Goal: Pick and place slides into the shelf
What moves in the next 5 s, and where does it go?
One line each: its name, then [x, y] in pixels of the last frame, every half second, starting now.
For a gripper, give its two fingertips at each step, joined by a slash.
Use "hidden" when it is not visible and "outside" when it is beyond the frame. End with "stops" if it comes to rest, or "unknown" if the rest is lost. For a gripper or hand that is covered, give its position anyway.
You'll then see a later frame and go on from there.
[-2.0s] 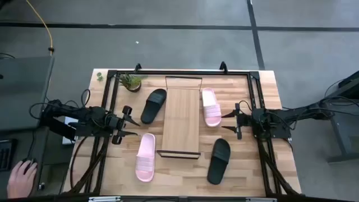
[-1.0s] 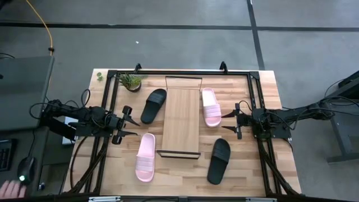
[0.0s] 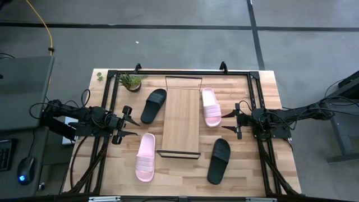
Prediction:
robot's left gripper: [140, 127]/[137, 134] [140, 127]/[137, 134] [140, 127]/[137, 134] [140, 127]/[137, 134] [140, 127]/[137, 134] [140, 127]/[137, 134] [140, 127]/[137, 134] [140, 127]/[137, 134] [140, 127]/[137, 134] [140, 125]/[138, 132] [140, 124]/[137, 125]
robot's right gripper: [221, 126]/[221, 118] [221, 126]/[221, 118] [221, 126]/[221, 118] [221, 126]/[221, 118] [221, 126]/[221, 118] [221, 126]/[221, 118] [221, 126]/[221, 118] [221, 126]/[221, 118] [221, 126]/[221, 118] [221, 126]/[221, 118] [221, 119]/[221, 116]

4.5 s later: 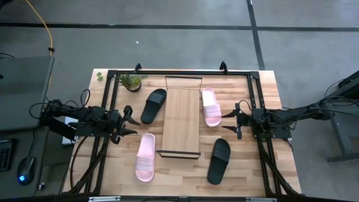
robot's left gripper: [140, 125]/[138, 132] [140, 124]/[137, 125] [140, 119]/[138, 120] [141, 117]/[138, 116] [140, 111]/[137, 108] [127, 95]/[123, 95] [125, 81]/[122, 83] [128, 75]/[128, 80] [124, 69]/[126, 74] stops
robot's right gripper: [221, 126]/[221, 118] [221, 119]/[221, 116] [222, 115]/[221, 115] [223, 108]/[222, 110] [230, 100]/[227, 100] [236, 89]/[234, 87] [243, 77]/[244, 72] [236, 78]/[239, 71] [230, 99]/[233, 91] [224, 126]/[227, 117] [220, 143]/[224, 134]

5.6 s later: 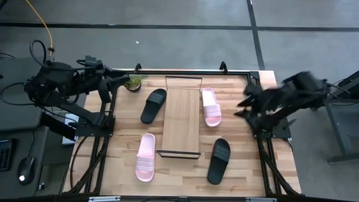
robot's left gripper: [128, 73]/[130, 78] [132, 74]/[134, 80] [131, 73]/[134, 79] [131, 73]/[134, 79] [131, 73]/[134, 78] [131, 73]/[134, 79] [131, 73]/[134, 79] [134, 75]/[136, 80] stops
robot's right gripper: [236, 113]/[239, 105] [244, 99]/[247, 92] [235, 120]/[236, 116] [227, 131]/[228, 129] [225, 133]/[225, 131] [224, 135]/[224, 133] [224, 141]/[226, 139] [220, 146]/[222, 143] [218, 146]/[219, 144] [219, 149]/[220, 147] [219, 150]/[220, 148]

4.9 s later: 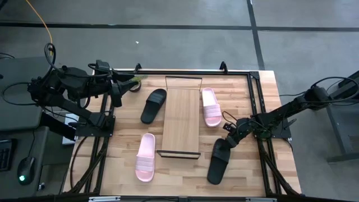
robot's right gripper: [219, 150]/[220, 148] [218, 148]/[219, 146] [217, 147]/[219, 145] [219, 150]/[221, 148] [221, 153]/[222, 151] [221, 153]/[223, 151] [221, 154]/[224, 152] [222, 155]/[224, 153] [218, 157]/[221, 155] [218, 155]/[218, 155] [217, 155]/[217, 155]

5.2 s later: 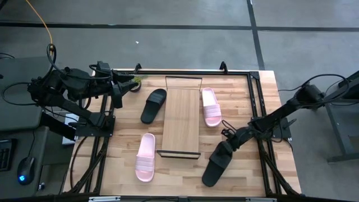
black slide sandal: [218, 164] [217, 156] [218, 146] [213, 130] [211, 111] [212, 102] [205, 105] [197, 114] [192, 124] [187, 131] [182, 136]
robot's right gripper: [217, 155]/[217, 155] [219, 149]/[219, 149] [220, 135]/[220, 135] [218, 119]/[218, 119] [219, 105]/[219, 105] [225, 96]/[225, 96] [215, 101]/[215, 101] [204, 110]/[204, 110] [201, 121]/[201, 121] [195, 126]/[195, 126] [189, 131]/[189, 131]

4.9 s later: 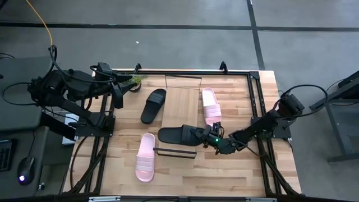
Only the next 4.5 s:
black slide sandal: [182, 136] [181, 139] [181, 141] [181, 141] [181, 143] [180, 144] [179, 145] [178, 144] [179, 147] [179, 149]
robot's right gripper: [190, 130]/[190, 130] [189, 133]/[189, 133] [189, 135]/[189, 135] [189, 135]/[189, 135] [188, 137]/[188, 137] [188, 137]/[188, 137] [187, 138]/[187, 138] [185, 136]/[185, 137] [184, 142]/[186, 144] [182, 146]/[186, 149]

